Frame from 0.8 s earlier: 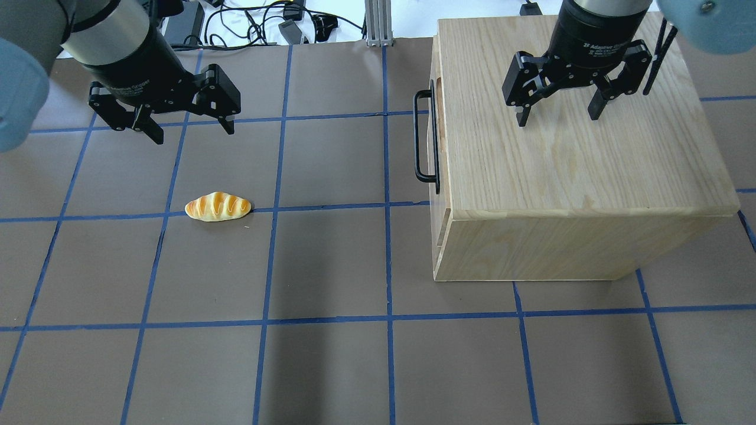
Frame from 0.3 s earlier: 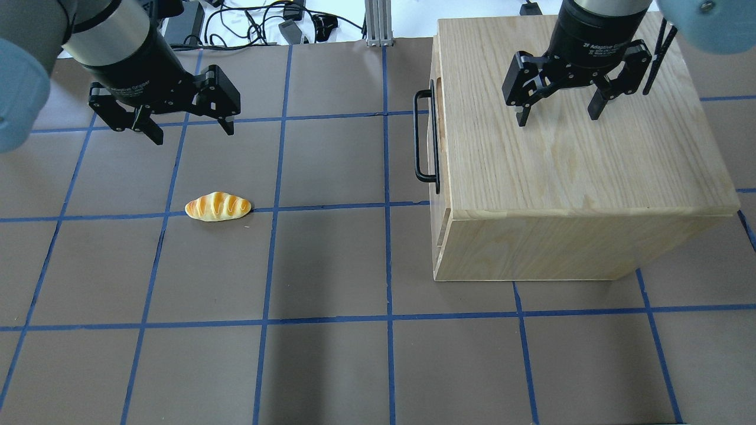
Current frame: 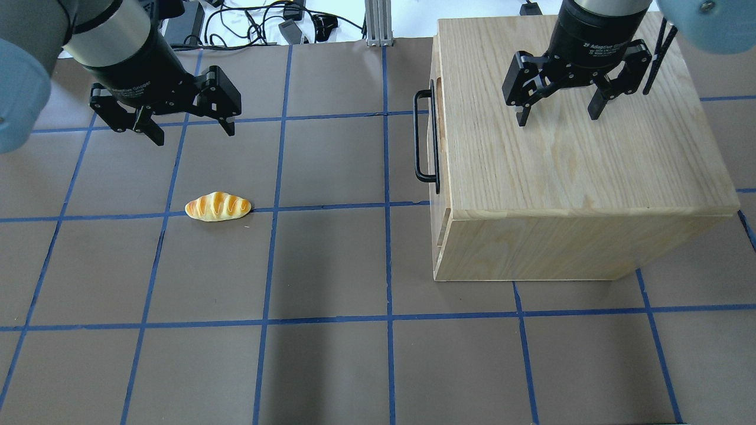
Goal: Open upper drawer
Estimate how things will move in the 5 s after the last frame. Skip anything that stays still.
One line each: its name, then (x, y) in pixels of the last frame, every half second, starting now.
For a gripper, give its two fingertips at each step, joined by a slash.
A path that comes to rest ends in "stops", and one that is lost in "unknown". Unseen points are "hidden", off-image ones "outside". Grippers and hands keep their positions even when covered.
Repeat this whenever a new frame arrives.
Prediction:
wooden upper drawer with black handle: (537, 142) (537, 142) (537, 142) (537, 142) (537, 142) (537, 142) (530, 142) (478, 142) (423, 142) (393, 142) (390, 142)
robot's left gripper: (165, 140)/(230, 131) (166, 141)/(231, 131) (188, 143)/(251, 137) (289, 143)/(344, 141) (352, 143)/(403, 136) (376, 143)/(425, 136) (368, 146)/(416, 141) (318, 143)/(365, 139) (258, 136)/(304, 128) (221, 138)/(269, 129) (182, 139)/(241, 131)

